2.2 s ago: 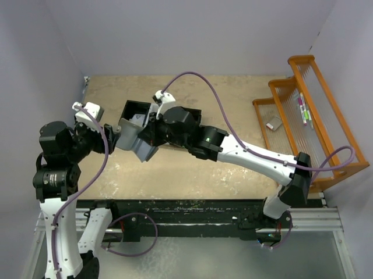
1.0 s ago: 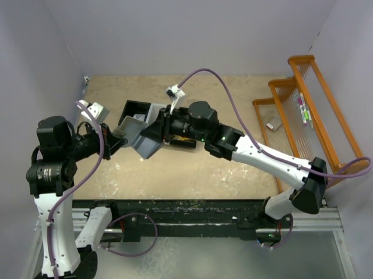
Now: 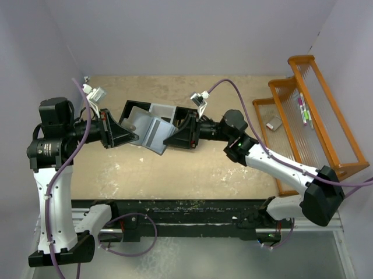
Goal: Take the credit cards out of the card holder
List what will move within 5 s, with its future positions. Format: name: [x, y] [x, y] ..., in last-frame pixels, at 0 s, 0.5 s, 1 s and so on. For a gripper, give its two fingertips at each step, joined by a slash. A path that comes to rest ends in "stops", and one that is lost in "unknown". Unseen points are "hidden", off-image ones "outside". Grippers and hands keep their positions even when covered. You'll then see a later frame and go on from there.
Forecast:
grey card holder with clear sleeves: [149, 130] [150, 130] [149, 129] [149, 128] [147, 128] [143, 130] [139, 133] [140, 139] [144, 142] stops
robot's left gripper: [138, 135]/[138, 135] [139, 134]/[139, 134] [139, 133]/[139, 133] [139, 133]/[139, 133] [139, 133]/[139, 134] [132, 132]/[139, 138] [128, 133]/[140, 143] [124, 134]/[133, 140] [132, 140]/[133, 140] [136, 140]/[140, 144] [138, 141]/[142, 148]
robot's right gripper: [163, 142]/[163, 139] [167, 148]/[166, 144] [166, 143]/[166, 142] [162, 135]/[163, 130] [157, 133]/[159, 129] [144, 130]/[145, 130] [139, 130]/[140, 129] [143, 138]/[145, 137] [151, 143]/[152, 142] [151, 145]/[152, 144] [148, 146]/[149, 145]

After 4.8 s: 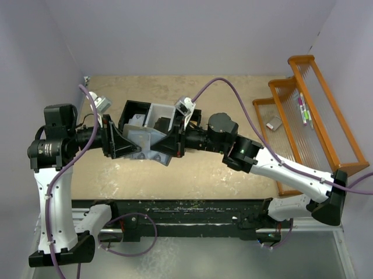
grey card holder with clear sleeves: [146, 144] [145, 145] [146, 144] [148, 142] [145, 136] [145, 134] [146, 133] [146, 134] stops
white credit card: [139, 145] [137, 145] [137, 145] [137, 143] [137, 138] [137, 136] [137, 135] [137, 137] [139, 139] [141, 139] [143, 139]
robot's left gripper: [137, 141]/[141, 146] [138, 142]/[141, 147] [139, 144]/[139, 145] [140, 142]/[141, 143] [139, 136]/[140, 136] stops
robot's right gripper: [151, 146]/[151, 145] [148, 145]/[149, 144] [151, 146]/[151, 144] [166, 129]/[172, 121] [166, 124]/[170, 114] [143, 151]/[146, 146] [150, 141]/[152, 137] [145, 137]/[145, 135] [145, 138]/[145, 138] [150, 139]/[150, 138] [153, 138]/[153, 138]

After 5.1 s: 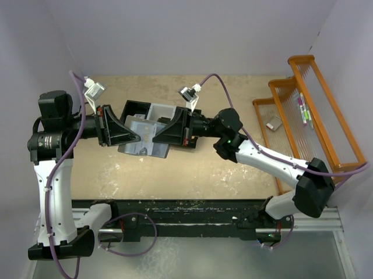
grey card holder with clear sleeves: [145, 137] [143, 133] [127, 125] [105, 123] [115, 129] [125, 133] [126, 132] [126, 132] [127, 132] [128, 134] [130, 135]
white credit card: [143, 139] [153, 137] [149, 130] [139, 113] [136, 115] [137, 121] [137, 122] [137, 122] [138, 126] [145, 137] [153, 138]
black and white three-compartment tray: [160, 124] [160, 124] [160, 124] [160, 124] [160, 124] [160, 124] [160, 124] [160, 124] [162, 126] [168, 130] [179, 135]
robot's left gripper: [141, 135]/[141, 136] [139, 131]/[140, 131] [119, 121]/[120, 121] [103, 122]/[105, 122] [111, 128]/[113, 129] [118, 130]/[120, 131] [118, 130]/[120, 131] [118, 130]/[120, 131] [118, 130]/[120, 131] stops
robot's right gripper: [153, 138]/[153, 138] [161, 138]/[161, 138] [157, 132]/[157, 132] [144, 114]/[144, 114] [139, 116]/[139, 116] [138, 115]/[140, 116] [144, 115]/[148, 115] [162, 113]/[173, 113] [171, 114]/[181, 113] [178, 122]/[182, 121] [192, 126]/[201, 127]

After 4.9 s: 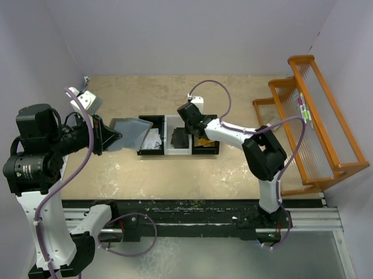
grey card holder with clear sleeves: [129, 134] [135, 136] [142, 130] stops
robot's left gripper: [120, 131]/[121, 133] [126, 134]/[128, 135] [136, 126]/[137, 127] [138, 127]/[139, 128] stops
robot's right gripper: [190, 127]/[194, 127] [187, 115]/[206, 116] [175, 133]/[180, 124] [169, 145]/[169, 138] [165, 143]/[165, 138] [167, 153]/[166, 147] [166, 147]/[166, 145] [164, 145]/[163, 140] [166, 147]/[164, 143] [165, 145]/[164, 143] [162, 139]/[162, 133]

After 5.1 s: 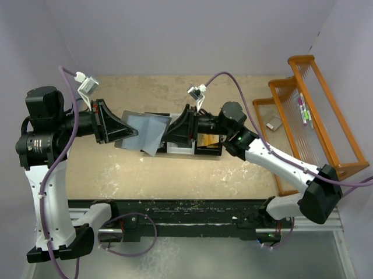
grey card holder with clear sleeves: [143, 132] [143, 131] [138, 130] [135, 130] [131, 130] [128, 131] [128, 135] [130, 136] [133, 136] [141, 136] [152, 137]
silver credit card with gold lettering: hidden hidden hidden hidden hidden hidden hidden hidden [145, 137] [152, 137] [164, 139]
robot's left gripper: [138, 129]/[138, 130] [137, 129]/[138, 130] [130, 124]/[135, 129] [120, 124]/[136, 136] [117, 129]/[134, 138] [122, 132]/[138, 142] [108, 128]/[124, 134] [114, 132]/[125, 137] [114, 131]/[123, 134] [128, 134]/[129, 134] [138, 135]/[139, 135]
robot's right gripper: [161, 138]/[162, 133] [153, 131]/[156, 128] [151, 133]/[151, 133] [143, 134]/[143, 134] [138, 131]/[139, 131] [134, 133]/[135, 132] [136, 138]/[136, 137] [147, 134]/[147, 134] [145, 138]/[145, 138] [153, 139]/[157, 134] [166, 144]/[166, 143]

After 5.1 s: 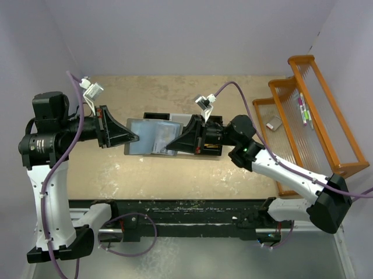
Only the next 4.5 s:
grey card holder with clear sleeves: [153, 137] [153, 135] [146, 125] [130, 128] [134, 130] [141, 136] [147, 144] [150, 145] [153, 133] [154, 115]
silver credit card with gold lettering: [166, 139] [165, 135] [156, 125] [140, 128] [143, 131] [148, 138] [154, 151] [153, 152] [156, 141] [150, 123]
robot's left gripper: [138, 135]/[138, 135] [130, 130]/[138, 138] [129, 131]/[141, 141] [118, 131]/[136, 138] [120, 132]/[123, 133] [126, 138]/[126, 138] [132, 143]/[132, 143] [128, 135]/[136, 149] [127, 127]/[140, 144] [137, 126]/[143, 134]
robot's right gripper: [167, 145]/[167, 144] [165, 139]/[165, 138] [156, 132]/[158, 132] [139, 136]/[141, 135] [142, 138]/[145, 137] [160, 130]/[171, 120] [142, 140]/[142, 121] [134, 143]/[134, 143] [143, 122]/[143, 122] [149, 100]/[149, 100]

